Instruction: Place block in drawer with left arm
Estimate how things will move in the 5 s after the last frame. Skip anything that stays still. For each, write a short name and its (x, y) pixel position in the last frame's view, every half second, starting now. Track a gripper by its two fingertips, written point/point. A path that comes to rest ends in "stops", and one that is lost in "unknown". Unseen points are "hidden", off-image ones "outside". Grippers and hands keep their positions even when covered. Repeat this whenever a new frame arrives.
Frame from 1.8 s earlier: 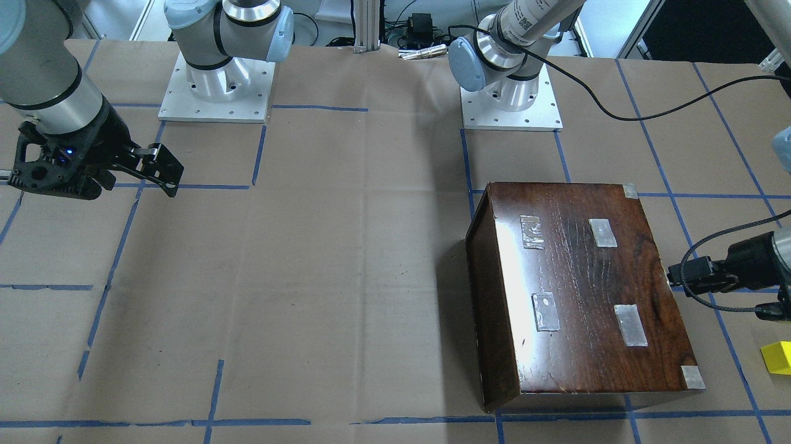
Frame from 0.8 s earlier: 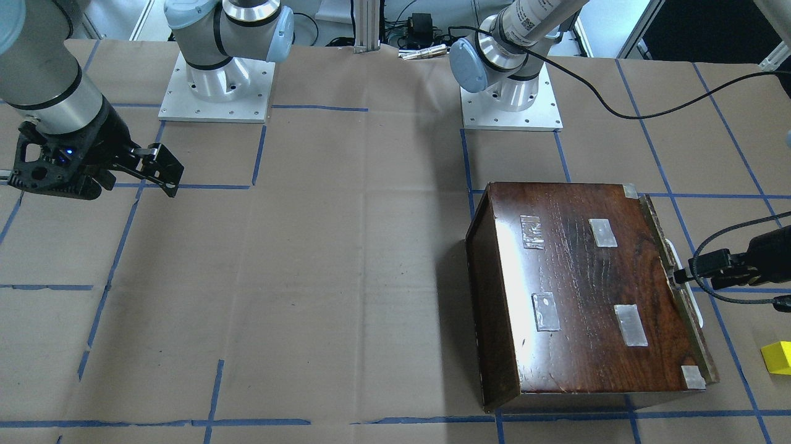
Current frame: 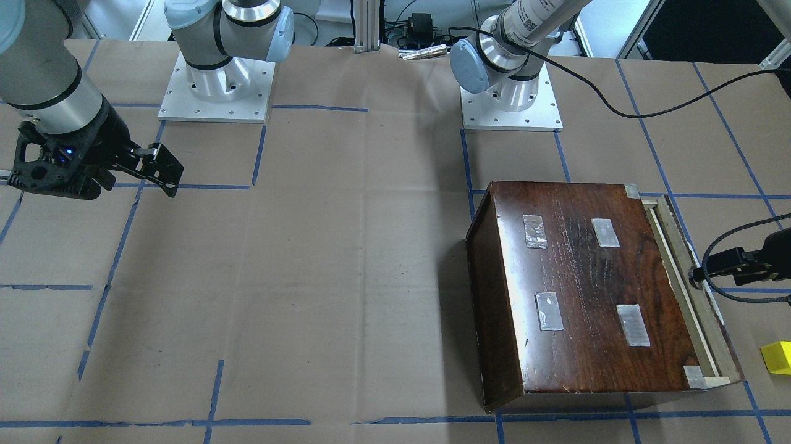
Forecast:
light wooden drawer: (627, 295) (639, 295) (650, 295) (658, 295) (667, 295) stops
robot's left gripper: (733, 281)/(694, 276) (745, 275)/(708, 272) (758, 272)/(720, 270) (767, 275)/(728, 273) (775, 276)/(736, 273) (786, 278)/(746, 275) outside/(777, 289) outside/(786, 327) outside/(779, 340) outside/(774, 354) outside/(767, 365)

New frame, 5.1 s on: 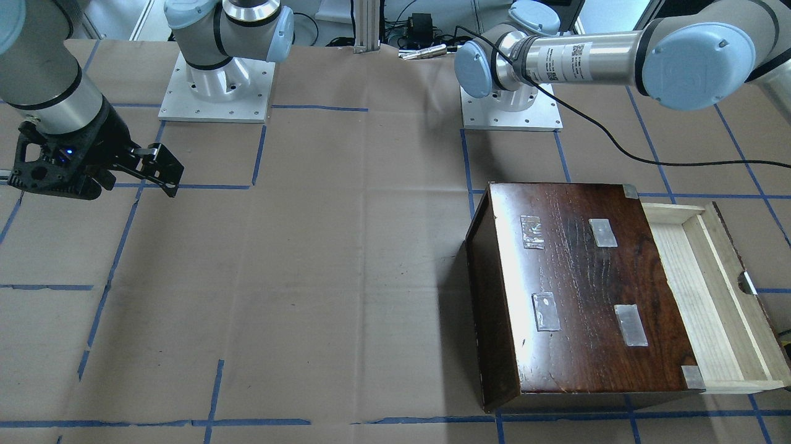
yellow block: hidden hidden hidden (756, 232) (702, 262) (689, 274) stops
robot's left gripper: outside/(768, 367) outside outside (768, 246)/(738, 242) (705, 274)/(678, 271) (693, 286)/(668, 283) (690, 291)/(666, 288) (700, 290)/(665, 286) (740, 277)/(693, 273) (711, 222)/(658, 218) (613, 173)/(556, 171)

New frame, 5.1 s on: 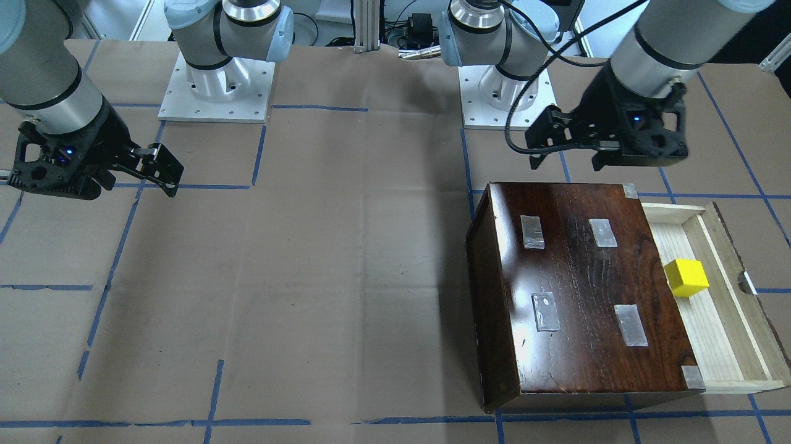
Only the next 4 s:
robot's left gripper: (593, 167)/(536, 165) (542, 162)/(486, 157) (540, 170)/(484, 162) stops

